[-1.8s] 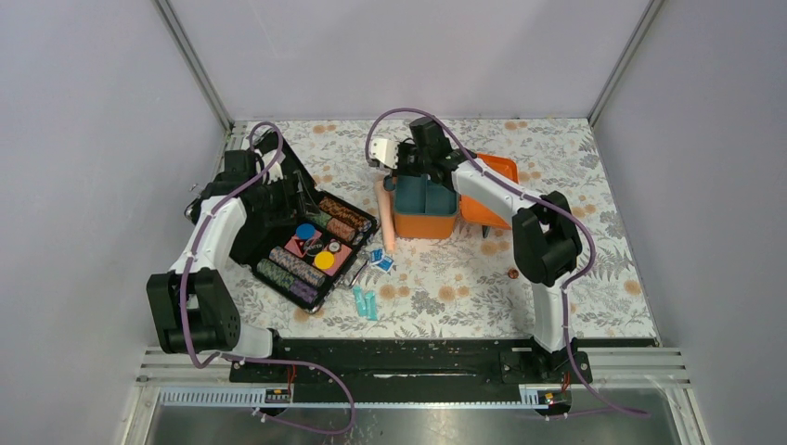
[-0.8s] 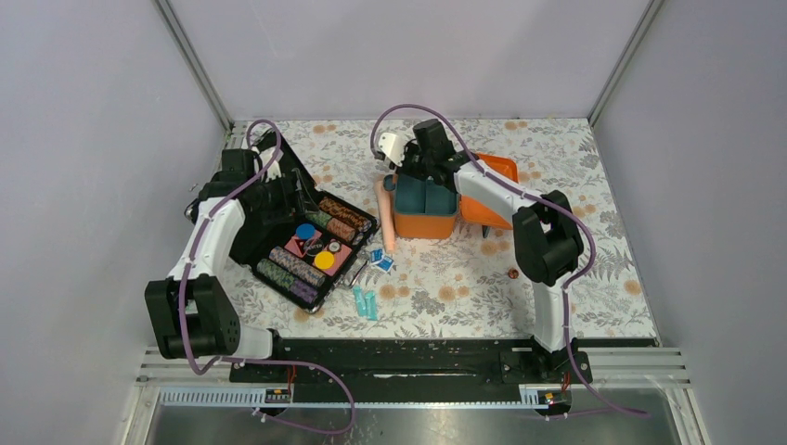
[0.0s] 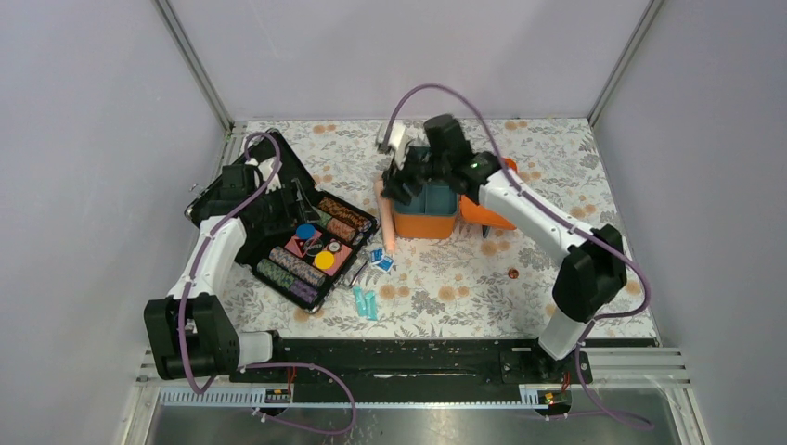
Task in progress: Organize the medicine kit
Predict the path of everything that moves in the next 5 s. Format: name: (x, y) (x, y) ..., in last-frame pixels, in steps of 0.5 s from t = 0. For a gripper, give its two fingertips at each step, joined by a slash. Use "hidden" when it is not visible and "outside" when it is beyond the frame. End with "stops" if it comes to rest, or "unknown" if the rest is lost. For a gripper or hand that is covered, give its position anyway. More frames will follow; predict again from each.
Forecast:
blue and white sachet 1: (378, 257) hidden hidden hidden hidden (377, 236) (407, 167) (410, 180) hidden (413, 186) (413, 186)
robot's left gripper: (296, 225)/(319, 218) (299, 222)/(321, 212) (298, 217)/(320, 207) (299, 219)/(321, 209) (299, 219)/(321, 208) (296, 214)/(316, 201) (294, 203)/(314, 190) (292, 207)/(313, 195) (293, 208)/(314, 197) (296, 213)/(317, 202) (299, 212)/(320, 203)
robot's right gripper: (381, 196)/(388, 176) (368, 268)/(370, 252) (380, 263)/(378, 248) (382, 267)/(378, 253) (378, 258)/(378, 258) (381, 236)/(381, 236) (409, 161)/(409, 161) (411, 180)/(411, 177) (411, 189)/(414, 178) (390, 274)/(389, 261) (388, 280)/(393, 264)

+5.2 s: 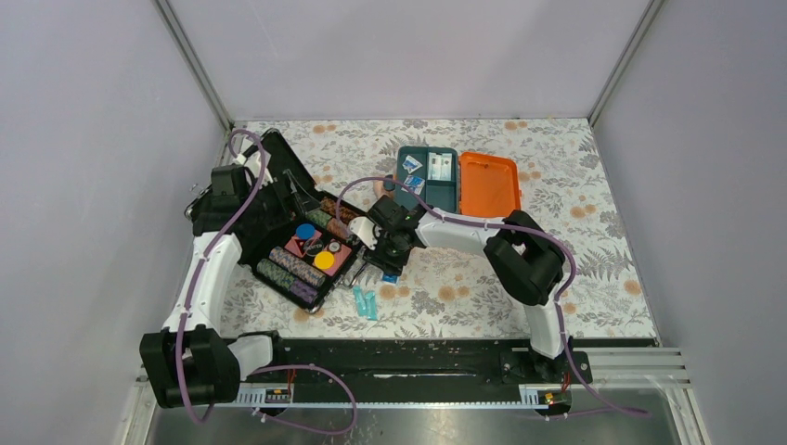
blue and white sachet 2: (390, 275) (391, 276) (392, 279) (391, 280) (390, 285) (389, 288) (389, 288) hidden hidden (413, 188) (411, 189)
robot's left gripper: (298, 214)/(320, 204) (299, 216)/(319, 204) (299, 212)/(319, 200) (298, 212)/(319, 199) (299, 212)/(319, 199) (298, 211)/(318, 199) (298, 212)/(318, 200) (298, 213)/(318, 201) (294, 207)/(315, 195) (292, 208)/(315, 198) (332, 225)/(352, 236)
robot's right gripper: (389, 275)/(393, 262) (394, 270)/(394, 269) (392, 286)/(396, 270) (394, 274)/(395, 269) (393, 278)/(398, 262) (389, 289)/(395, 269) (386, 292)/(388, 274) (391, 280)/(391, 275) (379, 197)/(382, 192) (394, 195)/(416, 178) (406, 174)/(432, 156)

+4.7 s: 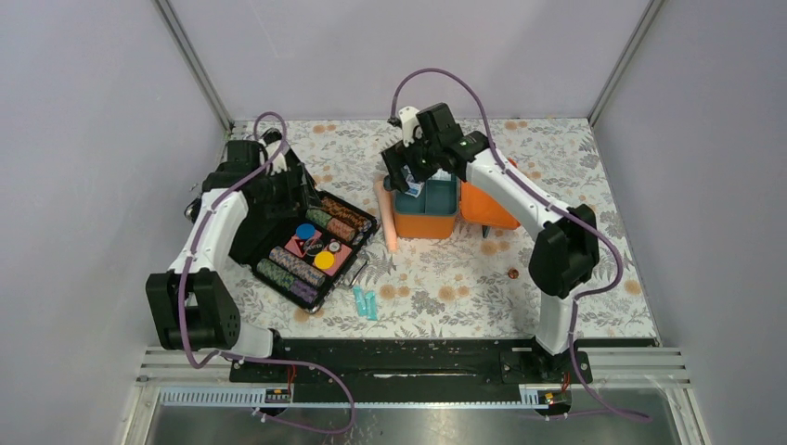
teal bandage strip 1: (371, 306) (371, 306) (371, 306) (371, 306) (371, 306) hidden hidden (434, 170) (431, 184) (431, 197) (431, 199)
robot's left gripper: (299, 213)/(323, 206) (343, 241)/(359, 257) (362, 284)/(360, 309) (369, 277)/(363, 292) (377, 287)/(369, 298) (380, 308)/(375, 312) (399, 263)/(398, 264) (437, 169)/(438, 169) (432, 176)/(432, 176) (430, 192)/(431, 192) (428, 189)/(434, 188)
robot's right gripper: (393, 185)/(418, 167) (418, 175)/(445, 156) (454, 201)/(481, 179) (453, 186)/(480, 171) (456, 181)/(483, 171) (458, 179)/(485, 171) (464, 180)/(492, 170) (491, 167)/(522, 165) (493, 160)/(521, 166) (493, 165)/(520, 173) (493, 166)/(520, 173)

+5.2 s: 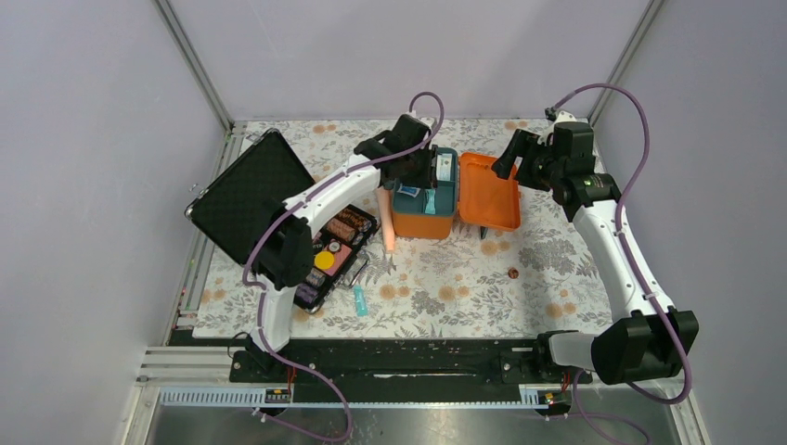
teal bandage strip 2: (360, 301) (360, 301) (360, 301) (362, 302) (362, 302) (361, 302) (371, 279) (411, 212) (438, 180) (436, 195) (439, 199)
robot's left gripper: (427, 184)/(436, 185) (365, 223)/(376, 229) (349, 279)/(364, 284) (363, 273)/(375, 280) (360, 295)/(369, 298) (360, 297)/(367, 299) (370, 283)/(370, 283) (422, 185)/(422, 186) (437, 181)/(438, 181) (437, 189)/(438, 189) (438, 195)/(439, 195)

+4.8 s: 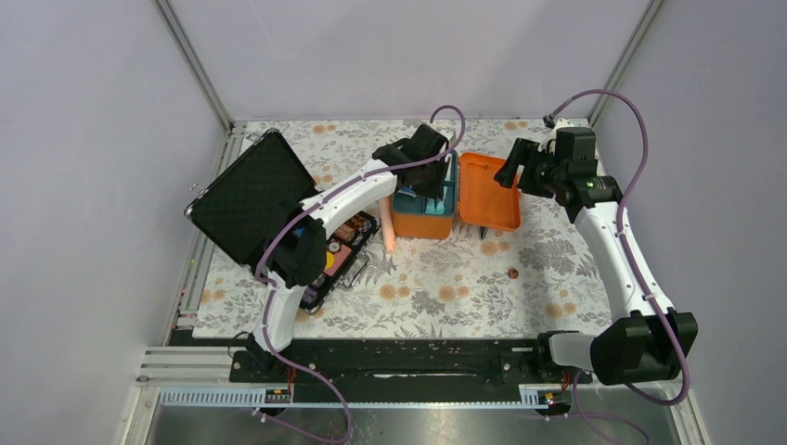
robot's left gripper: (441, 196)/(441, 196) (434, 193)/(435, 193) (434, 170)/(447, 176) (378, 155)/(401, 169) (376, 171)/(399, 184) (374, 170)/(398, 184) (375, 172)/(398, 186) (377, 173)/(400, 186) (379, 172)/(402, 186) (367, 169)/(394, 178) (376, 190)/(398, 191)
robot's right gripper: (496, 176)/(522, 182) (497, 177)/(523, 184) (490, 199)/(518, 194) (504, 276)/(511, 257) (516, 276)/(519, 256) (516, 282)/(517, 262) (515, 281)/(515, 264) (515, 279)/(515, 268) (507, 271)/(508, 262) (481, 224)/(484, 216) (457, 198)/(463, 193)

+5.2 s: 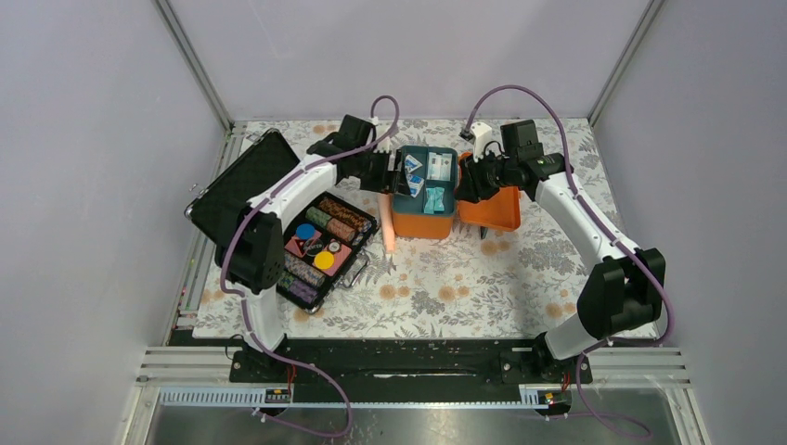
orange medicine box with hinged lid and teal tray: (453, 193) (469, 192) (471, 189) (471, 189) (470, 189) (469, 186) (461, 183) (446, 189) (445, 191) (440, 196) (439, 198)
blue and white sachet 1: (412, 184) (432, 194) (435, 195) (439, 197) (439, 197) (439, 197) (433, 197) (425, 197) (425, 197) hidden hidden
blue and white sachet 2: (409, 188) (432, 199) (436, 200) (440, 201) (440, 202) (440, 202) (434, 202) (425, 202) (425, 202) hidden hidden
teal bandage strip 1: (430, 200) (457, 204) (463, 203) (467, 202) (467, 201) (467, 199) (462, 202) (453, 207) (453, 207) hidden hidden
teal bandage strip 2: (438, 199) (464, 201) (469, 199) (473, 199) (473, 198) (473, 197) (467, 199) (459, 204) (459, 204) hidden hidden
robot's left gripper: (390, 192)/(411, 194) (412, 204)/(431, 213) (393, 196)/(413, 203) (390, 191)/(410, 199) (377, 183)/(397, 193) (343, 192)/(363, 204) (341, 197)/(361, 209) (348, 201)/(368, 209) (359, 198)/(380, 201) (367, 201)/(387, 196) (385, 204)/(399, 193)
robot's right gripper: (456, 196)/(462, 192) (462, 196)/(468, 192) (466, 202)/(479, 196) (479, 187)/(505, 180) (524, 191)/(537, 214) (525, 162)/(527, 183) (530, 148)/(531, 164) (486, 162)/(497, 161) (466, 171)/(479, 171) (460, 172)/(476, 170) (463, 180)/(483, 182)

